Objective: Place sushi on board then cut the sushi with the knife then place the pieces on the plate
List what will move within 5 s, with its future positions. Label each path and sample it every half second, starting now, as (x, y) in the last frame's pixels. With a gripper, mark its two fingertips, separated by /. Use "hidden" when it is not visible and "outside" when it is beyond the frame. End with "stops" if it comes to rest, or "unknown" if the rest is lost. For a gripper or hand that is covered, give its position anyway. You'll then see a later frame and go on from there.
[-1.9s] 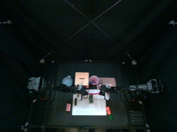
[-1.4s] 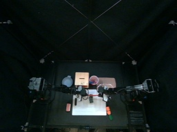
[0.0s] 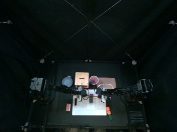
red knife: (95, 96) (95, 96) (94, 96) (94, 95) (95, 95) (94, 97) (94, 98) (94, 99) (94, 100) stops
robot's left gripper: (88, 94)/(87, 97) (87, 94)/(87, 97) (88, 93)/(87, 96) (88, 93)/(88, 96) (87, 94)/(86, 97) (86, 97)/(86, 100) (86, 97)/(86, 100) (87, 97)/(86, 100) (87, 98)/(86, 101) (86, 99)/(86, 102) (86, 99)/(85, 102)

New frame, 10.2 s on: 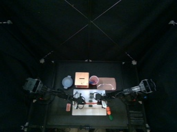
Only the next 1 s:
red knife: (93, 103) (93, 102) (99, 95)
robot's left gripper: (86, 102)/(85, 105) (86, 97)/(85, 103) (84, 94)/(83, 99)
robot's right gripper: (97, 104)/(97, 103) (97, 102)/(97, 101) (102, 96)/(102, 95)

